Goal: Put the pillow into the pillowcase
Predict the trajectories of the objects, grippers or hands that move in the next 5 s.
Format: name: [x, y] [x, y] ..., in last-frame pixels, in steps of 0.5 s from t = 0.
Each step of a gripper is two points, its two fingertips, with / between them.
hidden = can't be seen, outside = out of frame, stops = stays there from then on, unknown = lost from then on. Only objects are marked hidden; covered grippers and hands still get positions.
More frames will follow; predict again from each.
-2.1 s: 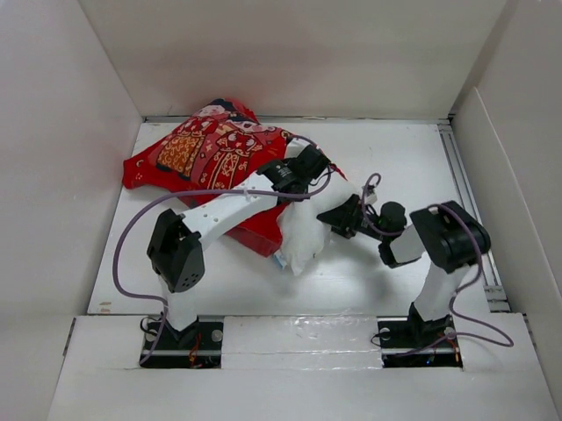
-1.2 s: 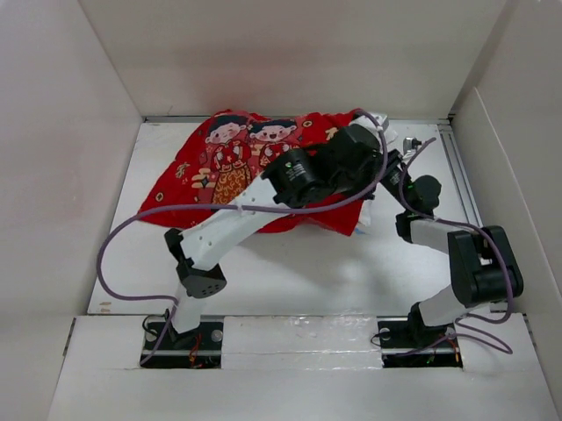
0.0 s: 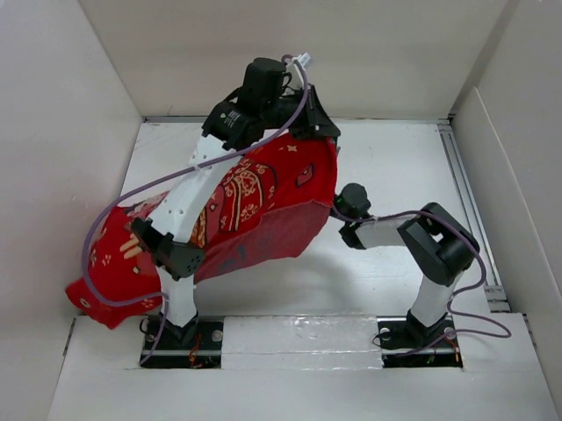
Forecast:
red patterned pillowcase: [211, 228] [233, 219] [224, 232] [224, 235] [232, 233] [230, 232] [252, 227] [274, 222] [278, 221] [270, 215] [257, 188]
robot's left gripper: [341, 132]/[342, 132] [389, 128]/[390, 127] [351, 146]/[352, 146] [358, 148]/[387, 147] [256, 145]/[293, 135] [222, 218]/[254, 206] [211, 198]/[240, 182] [207, 182]/[236, 165] [213, 198]/[242, 182] [224, 178]/[251, 164] [227, 137]/[259, 125]
robot's right gripper: [268, 200]/[268, 200] [293, 149]/[292, 150] [306, 197]/[310, 209] [372, 167]/[384, 169] [353, 210]/[362, 207] [343, 239]/[350, 239] [384, 234]/[384, 234] [382, 237]/[399, 253] [404, 208]/[425, 225] [322, 215]/[343, 219] [327, 216]/[347, 216]

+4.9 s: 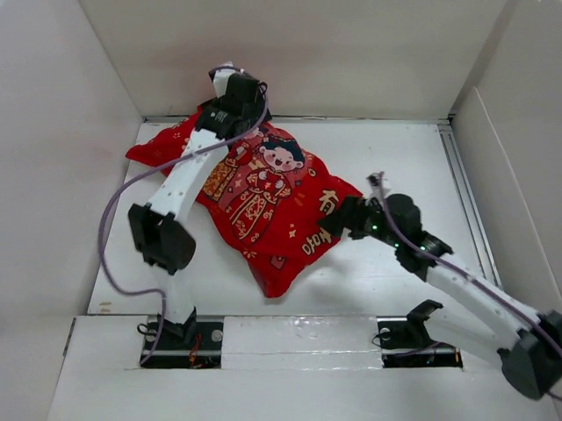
red patterned pillowcase: [257, 189] [255, 188] [255, 188] [255, 187] [273, 192] [278, 193] [288, 195] [299, 199] stops
robot's left gripper: [228, 128]/[259, 115] [236, 172]/[267, 162] [246, 178]/[276, 170] [246, 180]/[275, 172] [247, 182]/[275, 172] [248, 183]/[276, 173] [240, 169]/[268, 155] [247, 173]/[274, 158] stops
robot's right gripper: [316, 222]/[335, 222] [341, 216]/[358, 222] [336, 202]/[350, 206] [343, 200]/[343, 200] [380, 206]/[383, 208] [377, 213]/[377, 213] [395, 220]/[395, 220] [405, 227]/[409, 231] [399, 222]/[407, 230] [397, 222]/[403, 229] [400, 224]/[402, 225]

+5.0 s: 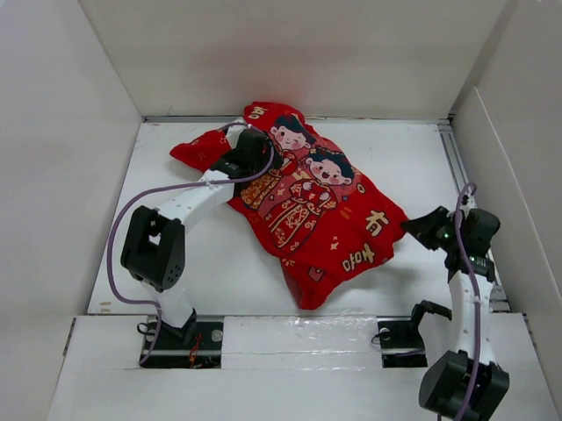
red patterned pillowcase: [299, 199] [301, 199] [302, 199] [301, 195] [299, 191] [301, 189] [305, 185] [307, 179] [311, 183] [309, 183] [307, 177]
robot's left gripper: [251, 173]/[277, 159] [253, 170]/[279, 157] [254, 170]/[279, 155] [262, 159]/[296, 147] [294, 185]/[327, 187] [298, 186]/[330, 188] [307, 174]/[339, 175] [297, 162]/[328, 159] [279, 148]/[309, 144] [319, 140]/[354, 146] [319, 169]/[348, 180]
robot's right gripper: [401, 223]/[403, 224] [409, 234]/[411, 236] [393, 254]/[395, 257] [392, 224]/[396, 233] [412, 184]/[432, 198] [370, 248]/[387, 254] [356, 254]/[363, 257] [373, 241]/[373, 241] [370, 249]/[387, 260] [373, 226]/[388, 243] [397, 198]/[406, 217]

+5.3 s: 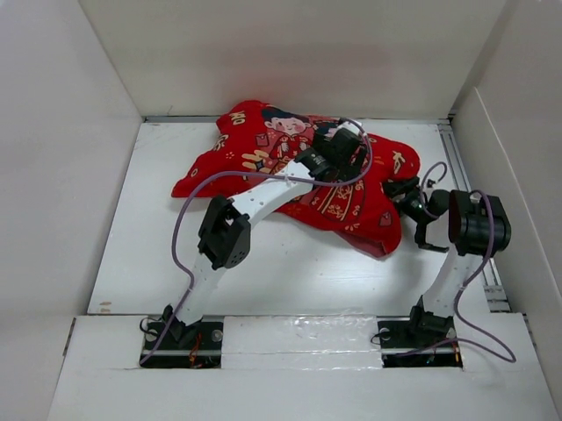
red patterned pillowcase: [306, 173] [323, 149] [353, 123] [329, 177] [329, 178] [329, 179] [331, 177] stops
white pillow: hidden hidden [337, 123] [315, 183] [316, 184] [317, 184] [321, 182] [325, 179] stops
robot's left gripper: [322, 165]/[351, 175] [329, 90]/[363, 90] [257, 170]/[285, 159] [212, 227]/[234, 208] [222, 226]/[242, 213] [248, 215]/[250, 213] [251, 210]/[252, 209] [254, 195]/[255, 194] [244, 205]/[250, 199] [199, 203]/[216, 180] [206, 182]/[212, 172]
robot's right gripper: [374, 184]/[373, 200] [367, 47]/[369, 47] [251, 166]/[272, 147] [234, 194]/[261, 177] [244, 199]/[271, 183] [239, 193]/[262, 178] [253, 179]/[253, 179] [223, 167]/[223, 167] [250, 204]/[254, 202] [230, 199]/[234, 197] [242, 188]/[267, 174]

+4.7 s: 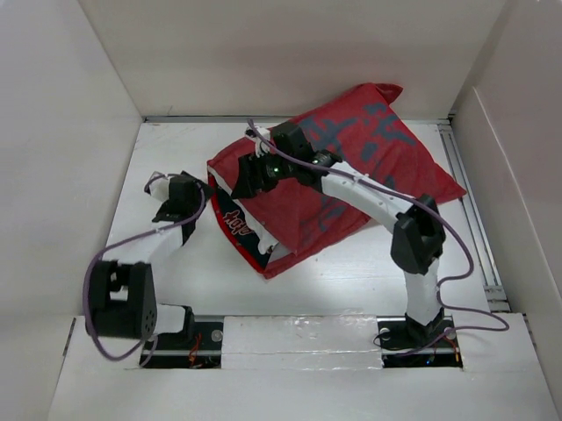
red patterned pillowcase: [335, 175] [335, 175] [335, 175] [335, 175] [335, 175] [332, 180] [334, 181] [339, 183] [341, 191] [339, 193] [334, 193]
robot's left gripper: [191, 212]/[207, 188] [212, 195]/[216, 187] [216, 216]/[226, 199] [241, 209]/[252, 196] [251, 192]/[251, 192] [250, 192]/[250, 191] [263, 200]/[264, 200] [280, 197]/[280, 197] [248, 204]/[249, 202] [191, 196]/[193, 185] [186, 166]/[194, 150]
robot's right gripper: [231, 197]/[246, 189] [241, 192]/[268, 176] [251, 193]/[254, 191] [245, 196]/[267, 181] [256, 210]/[273, 197] [252, 191]/[252, 191] [229, 162]/[229, 162] [210, 191]/[210, 191] [242, 207]/[242, 207] [222, 190]/[222, 190] [212, 189]/[226, 180]

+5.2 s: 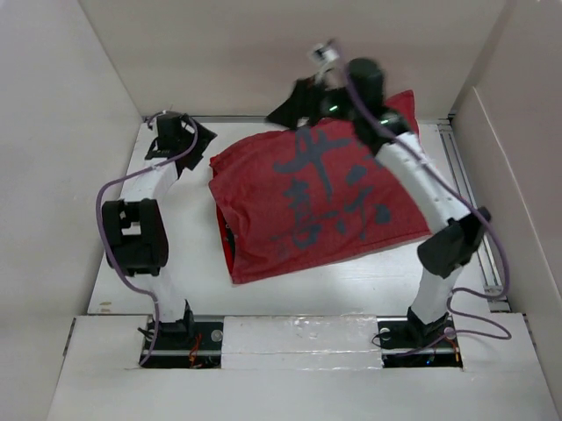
red patterned pillowcase: [332, 193] [332, 193] [336, 189] [329, 164] [318, 96] [255, 209] [255, 215] [247, 205] [239, 190] [233, 172] [230, 171]
robot's left gripper: [202, 155]/[214, 136] [227, 166]/[241, 150] [253, 154]/[253, 153] [265, 114]/[266, 113] [226, 44]/[226, 44] [245, 186]/[246, 186] [247, 203]/[248, 203] [251, 199]/[251, 199] [306, 207]/[306, 207] [241, 83]/[269, 71] [197, 150]/[215, 135]
robot's right gripper: [267, 118]/[284, 111] [387, 119]/[407, 130] [385, 107]/[401, 116] [365, 107]/[365, 108] [390, 36]/[393, 31] [370, 179]/[376, 170] [333, 239]/[337, 215] [283, 281]/[295, 271] [285, 212]/[297, 212] [292, 203]/[304, 201] [276, 226]/[287, 221]

